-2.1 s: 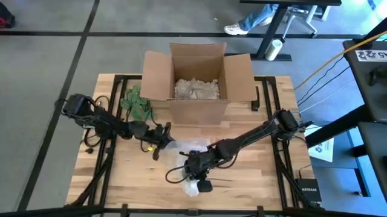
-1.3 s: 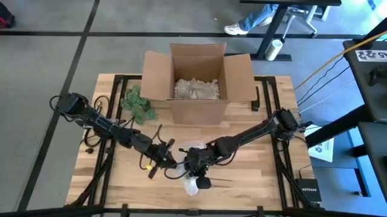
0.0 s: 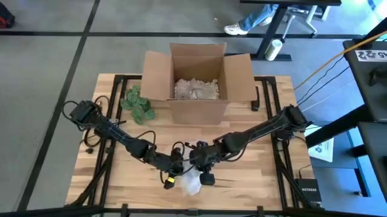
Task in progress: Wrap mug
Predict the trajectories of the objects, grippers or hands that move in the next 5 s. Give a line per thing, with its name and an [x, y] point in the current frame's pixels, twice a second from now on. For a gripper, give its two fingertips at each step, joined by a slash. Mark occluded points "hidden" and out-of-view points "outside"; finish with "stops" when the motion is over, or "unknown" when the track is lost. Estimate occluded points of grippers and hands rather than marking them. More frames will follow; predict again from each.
bubble wrap sheet: [192, 167] [194, 168] [192, 166] [190, 165] [187, 163] [185, 161] [183, 159] stops
left gripper: [189, 166]/[188, 169] [188, 166]/[187, 168] [189, 165]/[188, 168] [189, 166]/[188, 169] [185, 168]/[184, 172] [182, 171]/[180, 174] [177, 167]/[175, 172] [171, 157]/[168, 166] [162, 161]/[157, 170] [160, 167]/[159, 174] [159, 166]/[160, 173]

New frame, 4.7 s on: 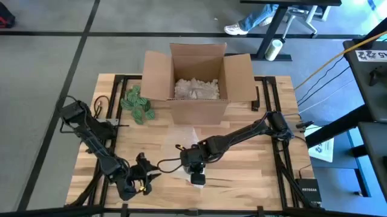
left gripper: [161, 168]/[161, 175] [157, 165]/[159, 172] [158, 165]/[159, 172] [159, 164]/[159, 172] [160, 164]/[160, 173] [161, 166]/[162, 174] [166, 168]/[165, 171] [175, 170]/[174, 173] [177, 168]/[177, 171] [178, 168]/[177, 170] [177, 164]/[177, 167]

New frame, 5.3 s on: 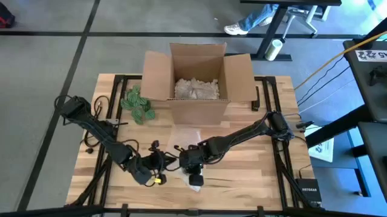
left gripper: [177, 158]/[177, 160] [181, 164]/[180, 167] [184, 168]/[183, 171] [186, 169]/[186, 172] [188, 169]/[188, 172] [190, 167]/[190, 170] [191, 166]/[191, 169] stops
right gripper: [187, 165]/[187, 169] [187, 165]/[187, 169] [187, 165]/[188, 169] [188, 163]/[189, 169] [191, 160]/[193, 167] [201, 152]/[203, 161] [215, 143]/[216, 153] [220, 147]/[220, 157] [217, 155]/[218, 165] [210, 163]/[212, 171] [203, 170]/[205, 175]

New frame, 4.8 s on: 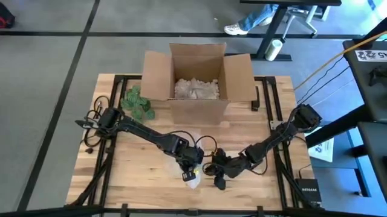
left gripper: [193, 165]/[192, 168] [193, 165]/[192, 168] [194, 166]/[193, 169] [193, 164]/[192, 169] [191, 162]/[190, 170] [183, 157]/[181, 168] [163, 148]/[161, 159] [158, 149]/[157, 159] [156, 148]/[157, 156] [154, 148]/[157, 155] [156, 151]/[157, 157]
right gripper: [204, 168]/[206, 174] [200, 173]/[202, 177] [199, 173]/[200, 177] [199, 172]/[200, 175] [199, 169]/[200, 172] [199, 168]/[200, 171] [199, 168]/[200, 171] [199, 168]/[200, 171] [199, 169]/[199, 172] stops

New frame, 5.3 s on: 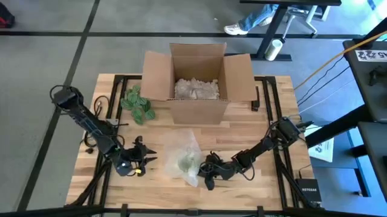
bubble wrap sheet: [181, 157] [182, 157] [183, 159] [185, 160] stops
left gripper: [157, 153]/[158, 158] [164, 153]/[164, 159] [168, 158]/[166, 163] [175, 161]/[174, 164] [185, 164]/[184, 167] [189, 165]/[189, 168] [190, 163]/[189, 166] [190, 163]/[189, 166] [188, 163]/[188, 166] [189, 164]/[188, 167] [188, 161]/[186, 167]
right gripper: [197, 173]/[198, 175] [197, 173]/[198, 175] [197, 174]/[198, 176] [197, 174]/[198, 176] [198, 174]/[199, 177] [198, 175]/[199, 178] [197, 176]/[198, 179] [198, 176]/[199, 179] [202, 173]/[203, 177] [205, 165]/[207, 170] [200, 159]/[202, 166]

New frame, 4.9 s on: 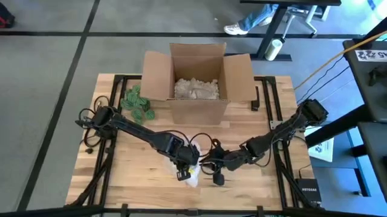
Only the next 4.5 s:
left gripper: [189, 163]/[187, 168] [183, 154]/[181, 164] [176, 149]/[174, 159] [180, 151]/[178, 158] [183, 153]/[182, 157] [186, 156]/[185, 158] [188, 160]/[187, 162] [190, 165]/[189, 167] [177, 146]/[176, 149] [180, 148]/[178, 151]
right gripper: [199, 161]/[201, 167] [202, 154]/[204, 160] [198, 160]/[200, 165] [195, 162]/[197, 166] [192, 163]/[194, 168] [192, 163]/[195, 168] [199, 159]/[201, 164] [206, 156]/[207, 161] [211, 156]/[213, 161] [209, 162]/[212, 167]

